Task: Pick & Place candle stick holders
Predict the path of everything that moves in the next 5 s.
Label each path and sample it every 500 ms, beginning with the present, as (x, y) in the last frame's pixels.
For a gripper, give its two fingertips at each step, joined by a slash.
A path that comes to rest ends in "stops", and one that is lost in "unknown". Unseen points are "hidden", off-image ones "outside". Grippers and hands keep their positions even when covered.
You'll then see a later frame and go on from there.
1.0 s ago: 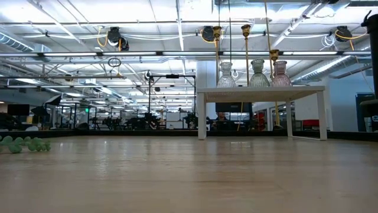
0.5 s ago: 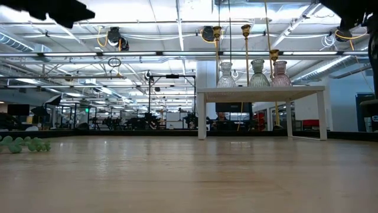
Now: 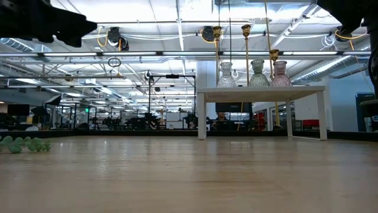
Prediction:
robot's left gripper: (96, 24)/(86, 18) (104, 26)/(94, 21) (115, 33)/(106, 28) (120, 49)/(114, 43) (106, 39)/(99, 32) (101, 42)/(93, 36) (99, 60)/(91, 54) stops
robot's right gripper: outside/(320, 9) outside outside (296, 21)/(288, 27) (285, 52)/(281, 56) (284, 59)/(281, 63) stops

